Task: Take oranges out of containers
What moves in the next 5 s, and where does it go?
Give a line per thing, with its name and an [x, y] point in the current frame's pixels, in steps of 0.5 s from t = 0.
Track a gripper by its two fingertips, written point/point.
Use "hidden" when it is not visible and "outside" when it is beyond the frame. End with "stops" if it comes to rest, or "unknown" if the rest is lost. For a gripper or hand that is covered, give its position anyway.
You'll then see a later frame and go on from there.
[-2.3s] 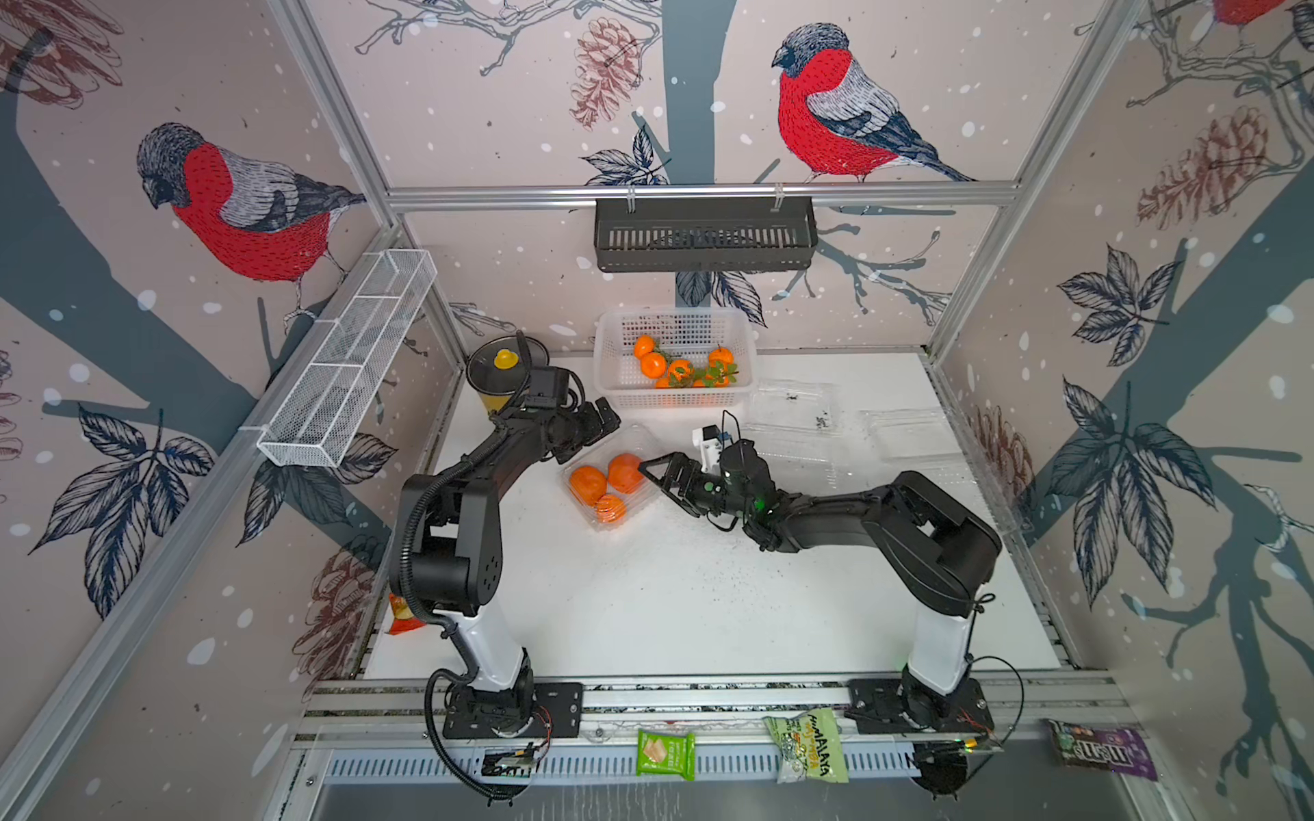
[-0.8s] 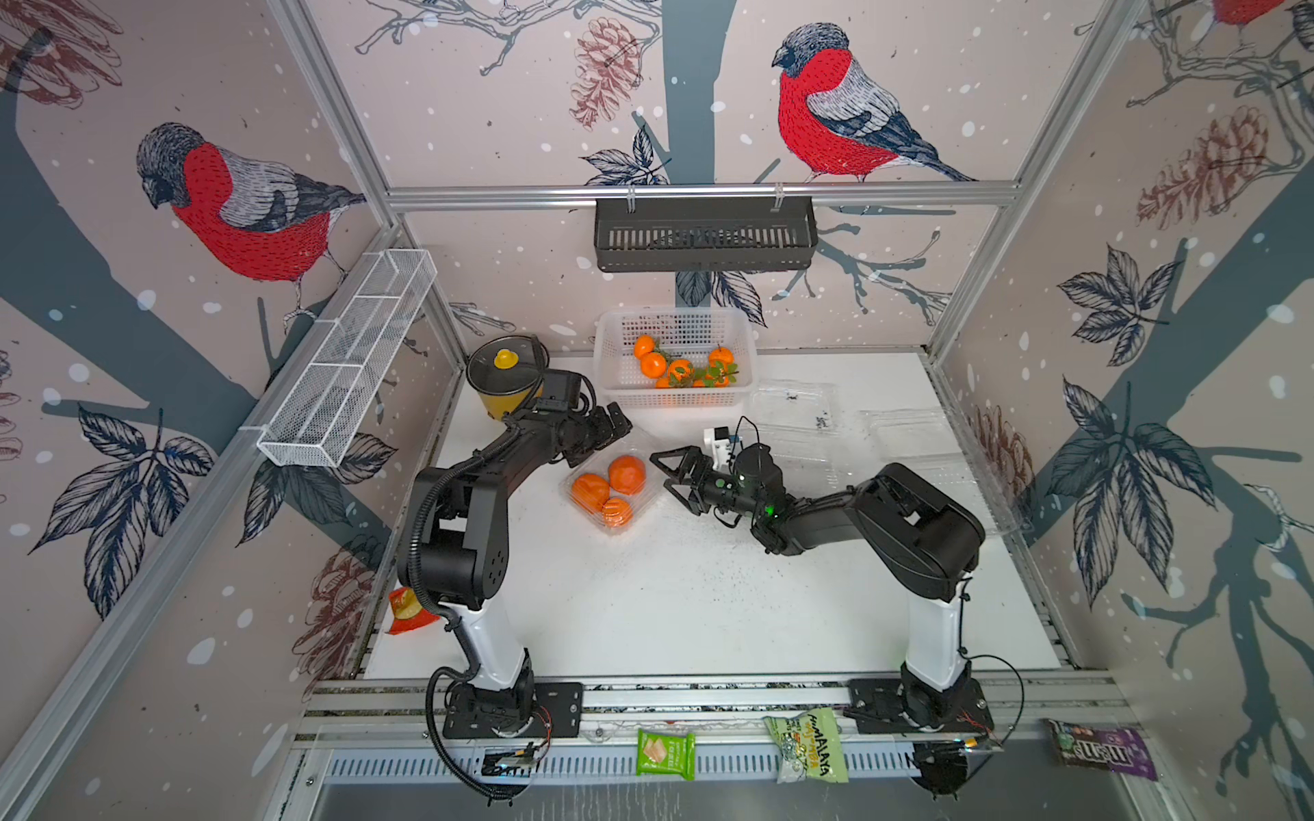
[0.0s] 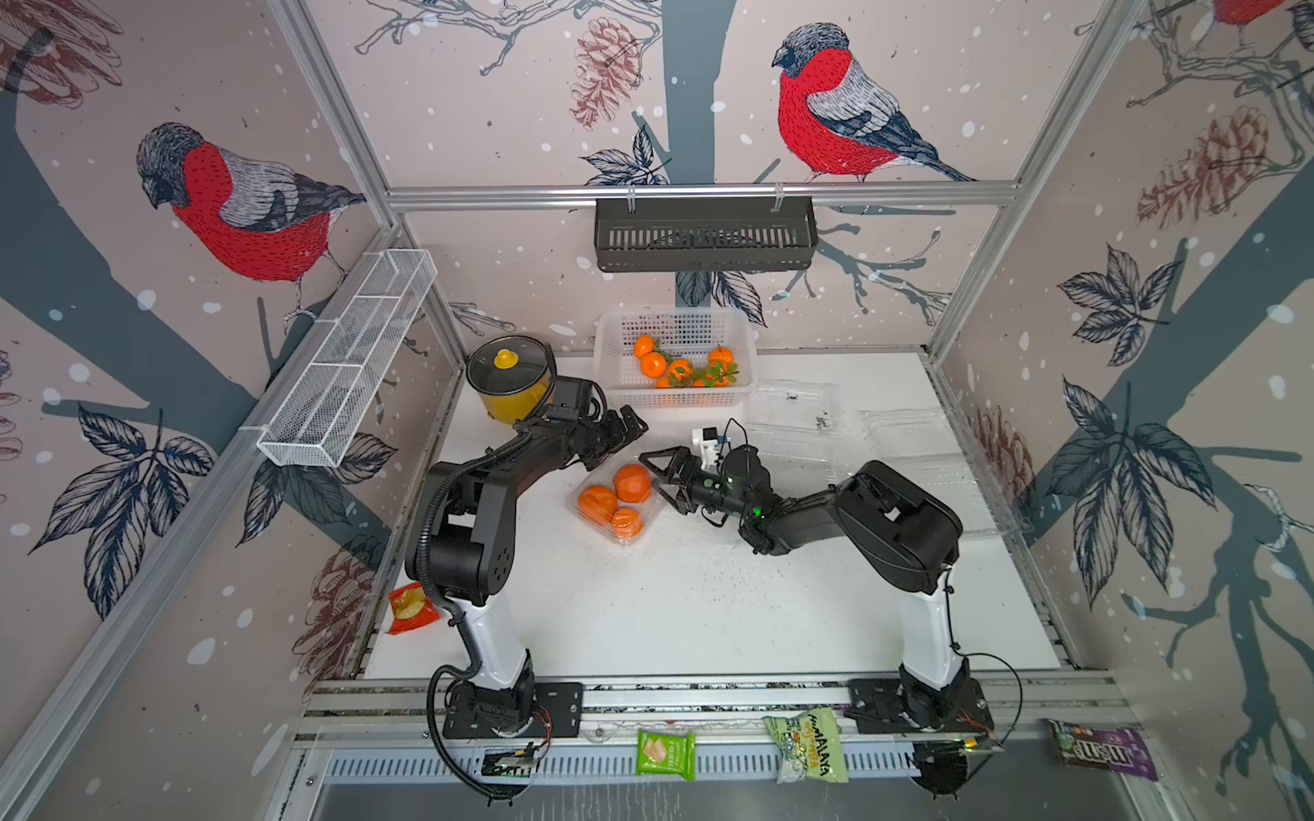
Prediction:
clear plastic clamshell container: [622, 493] [628, 495] [630, 493] [620, 482] [616, 479] [616, 478] [612, 477] [608, 473] [603, 465] stops
large deep-colored orange: [632, 484] [637, 480] [638, 478] [628, 470] [625, 469] [624, 469] [618, 468] [615, 463] [617, 457] stops
large orange: [597, 503] [610, 511] [614, 509] [600, 499] [591, 492] [593, 491] [591, 492] [585, 483] [578, 471] [574, 463] [572, 458]
small orange: [626, 521] [641, 521] [645, 519] [628, 514] [609, 516] [612, 511] [615, 508] [610, 504] [600, 496] [593, 491] [588, 486]
robot's left gripper: [614, 452]/[648, 428] [622, 455]/[653, 430] [630, 452]/[658, 423] [625, 427]/[651, 399] [632, 430]/[659, 402] [585, 441]/[609, 409] [577, 516]/[591, 482] [588, 539]/[601, 502] [584, 516]/[598, 479] [577, 511]/[588, 472] [570, 519]/[586, 481]
robot's right gripper: [640, 458]/[651, 481] [640, 448]/[642, 465] [635, 452]/[635, 464] [634, 463]/[633, 473] [623, 470]/[620, 482] [633, 469]/[631, 488] [627, 443]/[623, 465] [624, 459]/[621, 486] [596, 481]/[596, 508] [609, 469]/[604, 496] [626, 486]/[646, 506]

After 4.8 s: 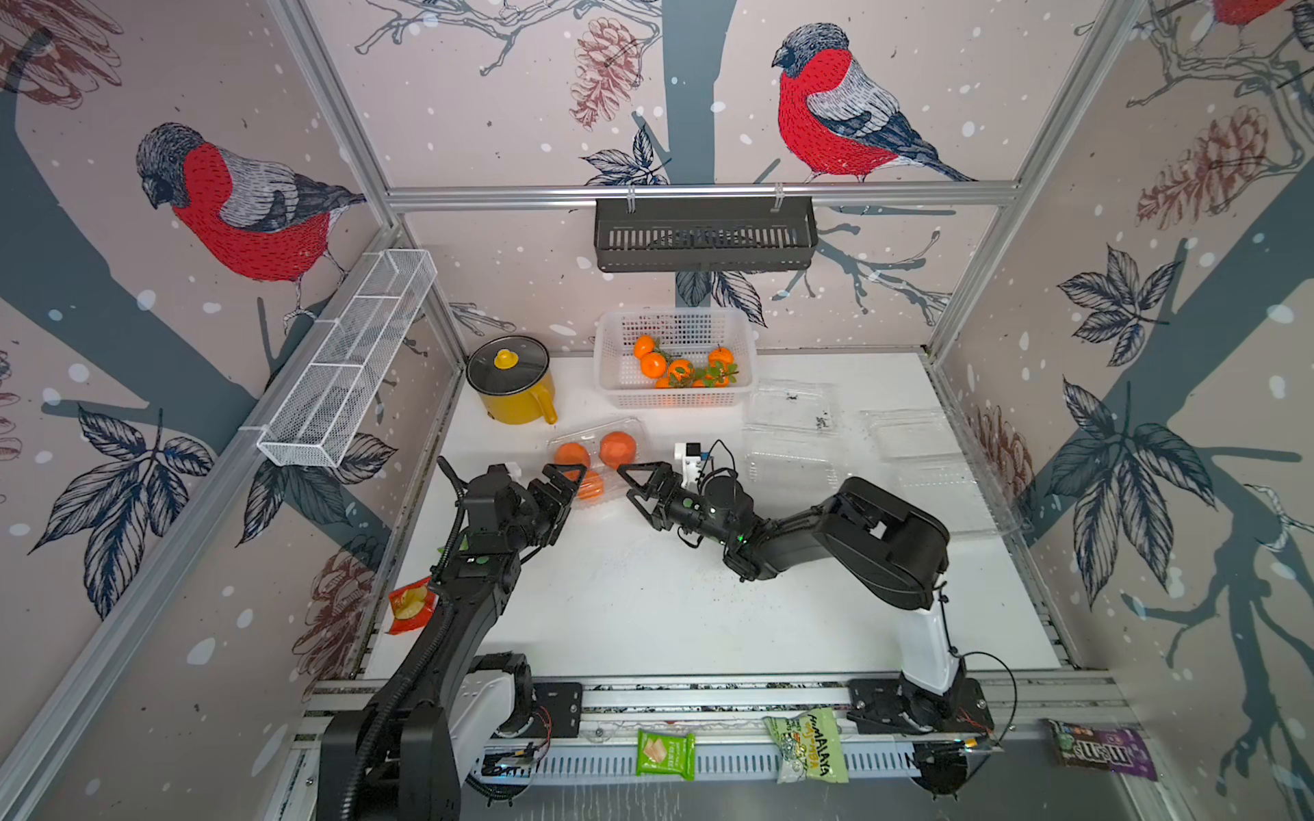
large orange: [573, 458] [571, 458] [571, 458] [571, 468] [571, 478] [573, 486] stops
robot's left gripper: [569, 505]/[584, 468] [571, 486]/[590, 449] [587, 416]/[620, 390] [583, 429]/[618, 405] [584, 433]/[619, 410] [587, 433]/[623, 411] [590, 435]/[625, 413] [596, 436]/[630, 414] [599, 439]/[633, 416] [609, 441]/[641, 417] [620, 434]/[652, 413]
robot's right gripper: [619, 470]/[627, 493] [633, 487]/[654, 506] [635, 477]/[653, 496] [639, 475]/[652, 492] [644, 478]/[657, 494] [641, 469]/[653, 486] [637, 474]/[649, 491] [641, 469]/[654, 487] [634, 466]/[647, 484] [617, 472]/[626, 485] [606, 474]/[619, 484]

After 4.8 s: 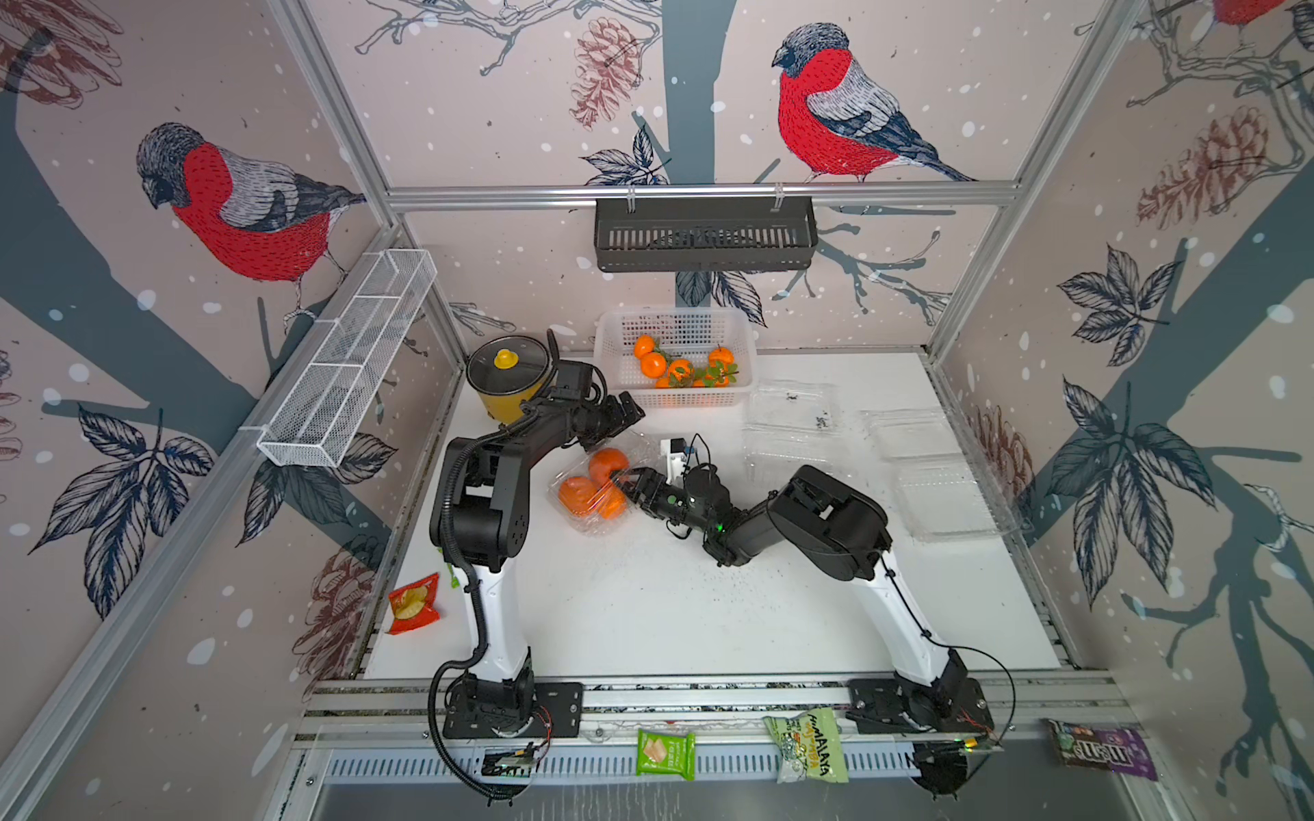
clear plastic clamshell container: [599, 478] [597, 478] [594, 478] [590, 479] [585, 479] [580, 478] [584, 466] [589, 456] [592, 452] [596, 447] [600, 441]
large deep-colored orange: [608, 466] [608, 466] [606, 469] [600, 469] [593, 466] [585, 461] [590, 450] [595, 441] [599, 438] [606, 434] [614, 431]
large orange: [577, 495] [573, 491] [571, 492] [567, 493] [561, 492] [556, 491] [559, 476] [564, 463] [568, 458] [573, 452] [578, 444]
small orange: [608, 503] [599, 503] [588, 513] [588, 511] [587, 508] [583, 508] [583, 495] [586, 483] [588, 479] [584, 474] [583, 468]
robot's left gripper: [614, 438]/[646, 415] [622, 430]/[654, 409] [622, 426]/[653, 402] [598, 413]/[629, 388] [594, 478]/[622, 448] [523, 502]/[548, 463] [539, 487]/[557, 447] [543, 472]/[561, 434] [551, 469]/[570, 431] [559, 466]/[577, 429] [566, 464]/[582, 427]
robot's right gripper: [609, 475]/[621, 485] [597, 474]/[615, 483] [604, 476]/[626, 483] [622, 470]/[645, 485] [624, 480]/[657, 489] [652, 444]/[689, 447] [620, 442]/[647, 455] [622, 435]/[641, 454] [615, 433]/[631, 454] [590, 445]/[605, 463] [581, 452]/[592, 467]

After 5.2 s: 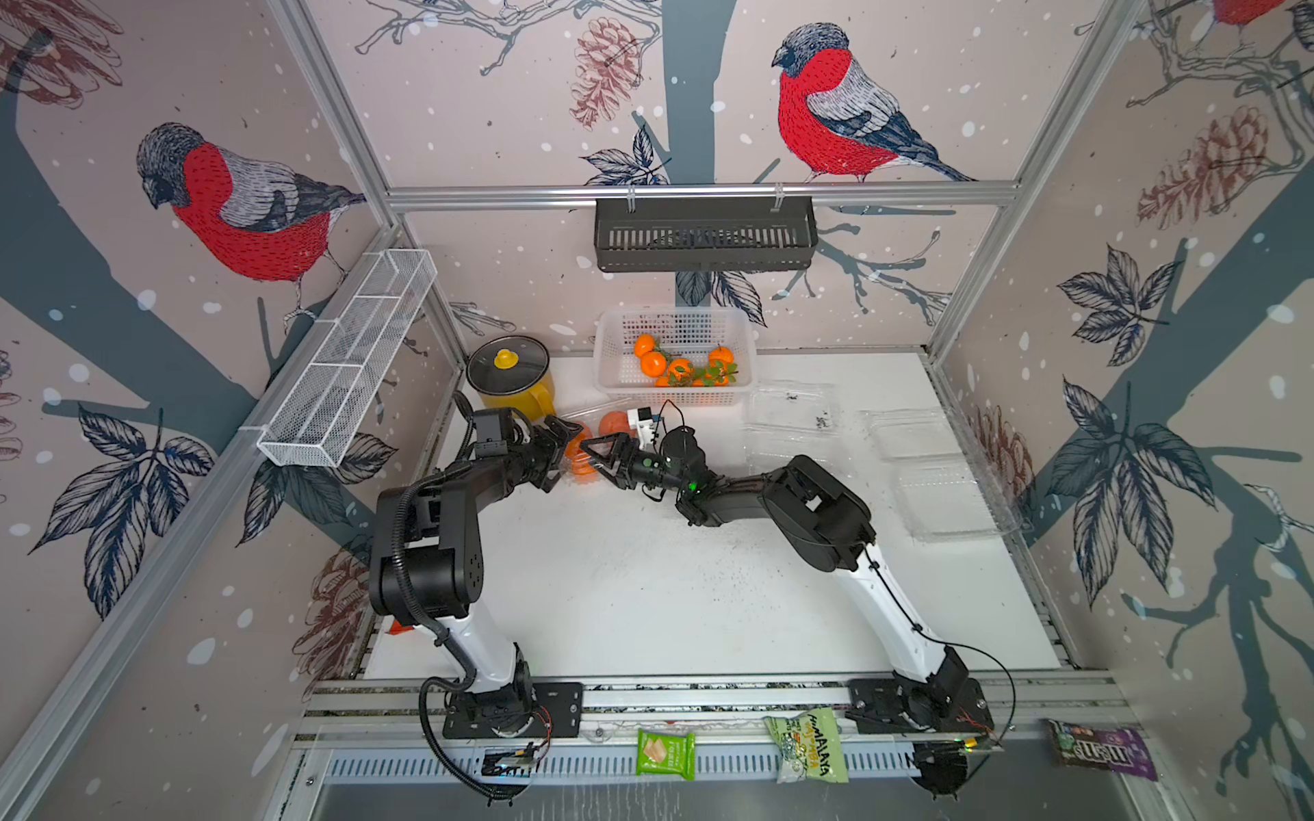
clear plastic clamshell container: [602, 439] [604, 437] [606, 437] [605, 444] [604, 450] [605, 459] [607, 458] [613, 452] [619, 456] stops
large deep-colored orange: [614, 429] [618, 427] [620, 427] [621, 438] [622, 449] [629, 471] [630, 473] [637, 478] [644, 463] [676, 380] [690, 380]
large orange: [579, 443] [581, 441] [585, 441] [583, 443] [581, 445] [583, 459] [583, 462] [585, 463] stops
small orange: [583, 466] [585, 462] [593, 464] [588, 469] [582, 475] [581, 492] [581, 495] stops
robot's left gripper: [567, 466]/[582, 428] [570, 466]/[584, 428] [572, 464]/[585, 426] [549, 430]/[562, 392] [554, 443]/[567, 405] [569, 418]/[583, 381] [555, 413]/[573, 378] [554, 442]/[573, 407] [555, 447]/[575, 412] [580, 428]/[601, 396] [594, 441]/[616, 410]
robot's right gripper: [580, 444]/[588, 460] [587, 436]/[586, 455] [589, 427]/[584, 447] [582, 405]/[595, 425] [583, 384]/[613, 394] [600, 389]/[636, 384] [610, 445]/[654, 430] [611, 481]/[647, 463] [617, 484]/[645, 469] [683, 355]/[714, 355] [699, 327]/[736, 332]

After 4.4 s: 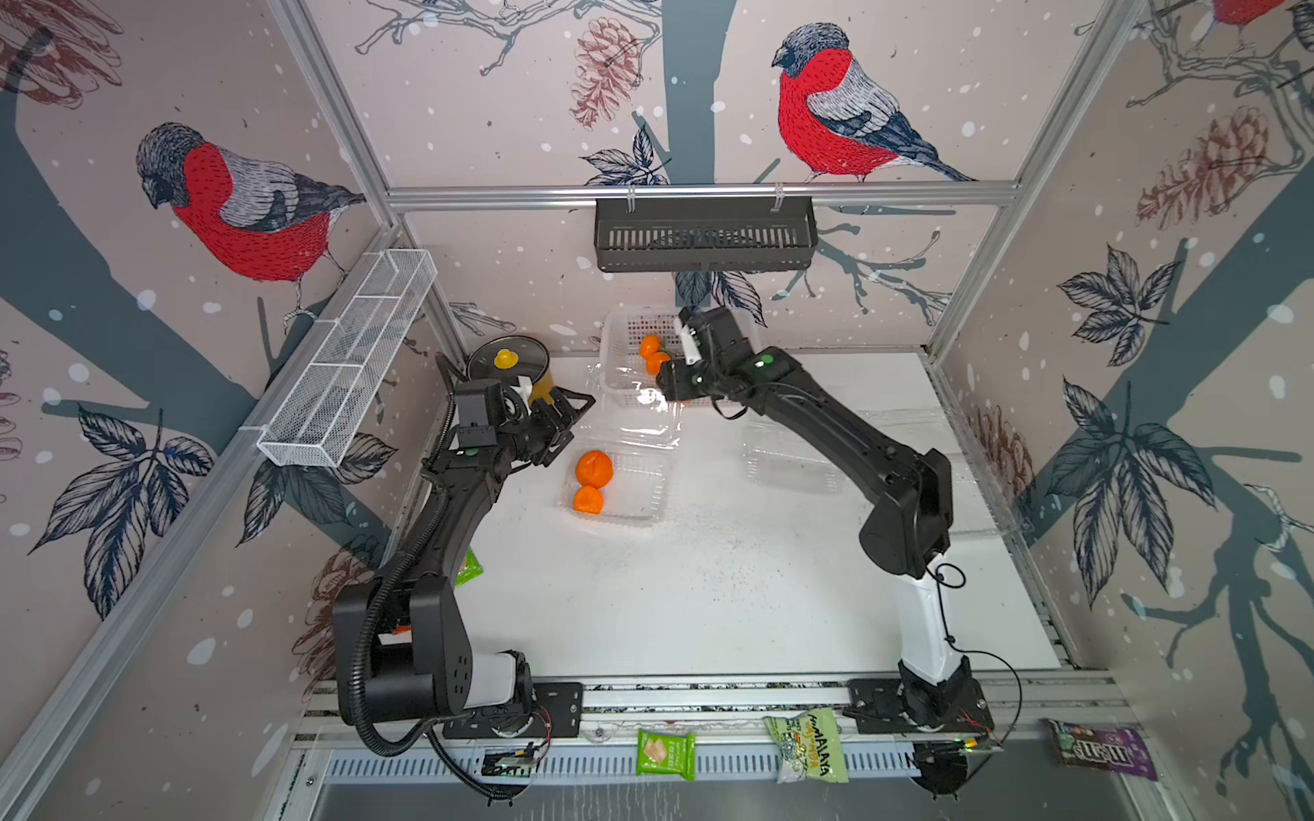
large deep-colored orange: [673, 380] [687, 380] [701, 380] [704, 380] [704, 380] [704, 380] [704, 380] hidden [704, 380] stops
large orange: [593, 468] [593, 468] [593, 468] [594, 468] [595, 468] [640, 398] [689, 347] [676, 345] stops
small orange: [587, 501] [587, 501] [587, 501] [595, 501] [604, 501] [604, 512] [604, 513] [606, 515] [611, 521] [619, 523] [623, 512]
robot's left gripper: [573, 433]/[593, 400] [594, 436]/[616, 405] [557, 440]/[579, 407] [546, 478]/[563, 442] [546, 475]/[562, 439] [567, 448]/[585, 415] [575, 450]/[593, 417] [545, 450]/[564, 417] [544, 467]/[563, 434] stops
robot's right gripper: [659, 380]/[690, 375] [692, 330]/[728, 334] [624, 382]/[669, 374] [571, 483]/[613, 470] [579, 479]/[609, 472] [628, 393]/[659, 392] [678, 334]/[717, 342] [617, 448]/[660, 437] [586, 526]/[622, 511] [594, 519]/[625, 504] [603, 527]/[624, 515]

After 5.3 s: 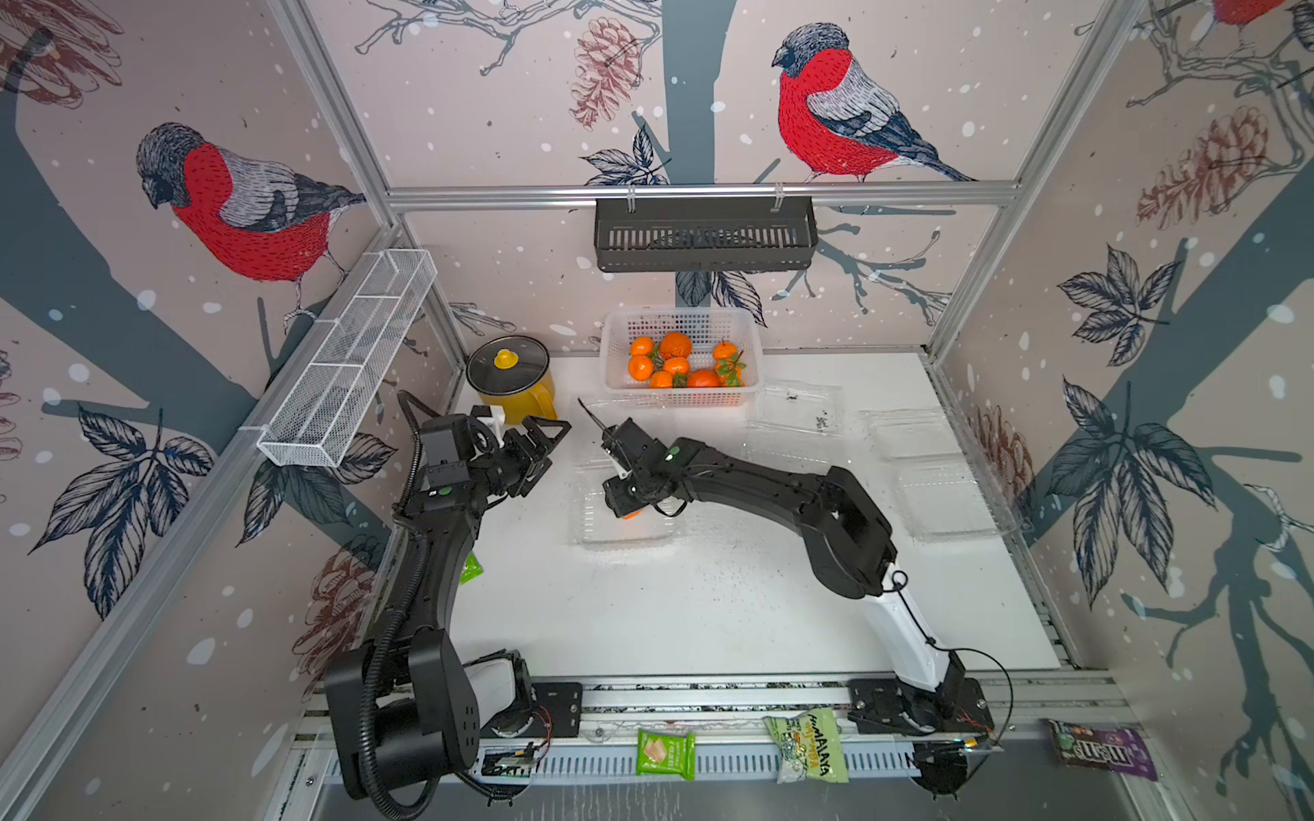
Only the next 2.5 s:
small orange: [626, 505] [700, 353] stops
robot's left gripper: [551, 459]/[569, 426] [564, 428]/[585, 396] [499, 439]/[537, 409] [464, 487]/[509, 460] [501, 481]/[551, 471] [500, 470]/[551, 460]
robot's right gripper: [607, 500]/[630, 490] [680, 346]/[707, 352] [727, 333]/[771, 338] [880, 438]/[934, 456] [887, 472]/[941, 490] [891, 453]/[945, 473]

